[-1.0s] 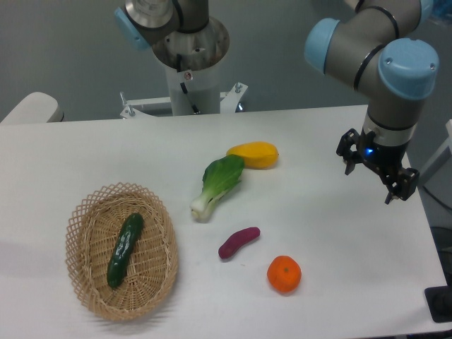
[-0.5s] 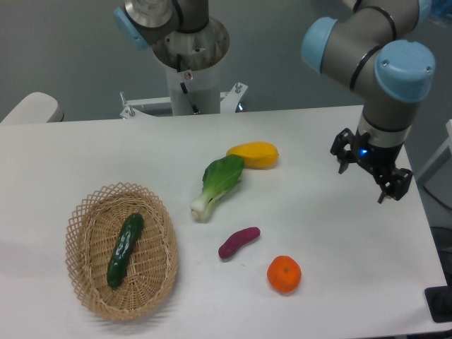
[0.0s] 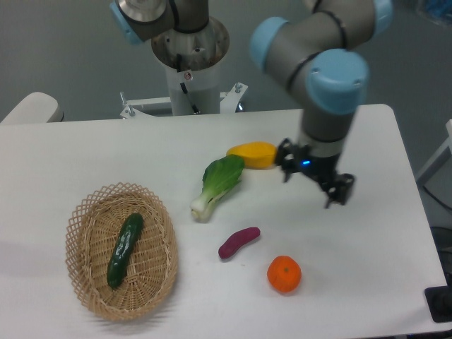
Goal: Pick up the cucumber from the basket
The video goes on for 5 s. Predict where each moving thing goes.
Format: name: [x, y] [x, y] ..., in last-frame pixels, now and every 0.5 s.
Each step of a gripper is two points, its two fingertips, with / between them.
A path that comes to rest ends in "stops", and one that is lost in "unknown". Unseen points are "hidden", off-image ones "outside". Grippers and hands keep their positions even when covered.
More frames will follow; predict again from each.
green cucumber: [124, 250] [124, 250] [124, 250] [124, 250] [124, 251] [125, 256] [126, 260] [162, 263] [242, 246] [319, 220] [347, 208]
gripper: [326, 203]/[287, 180] [240, 215]/[199, 203] [182, 234]/[140, 231] [153, 240]/[115, 234] [144, 245]/[108, 237] [137, 245]/[116, 241] [132, 248]/[119, 245] [163, 257]/[148, 254] [253, 236]/[238, 231] [338, 211]/[323, 204] [365, 202]/[351, 194]

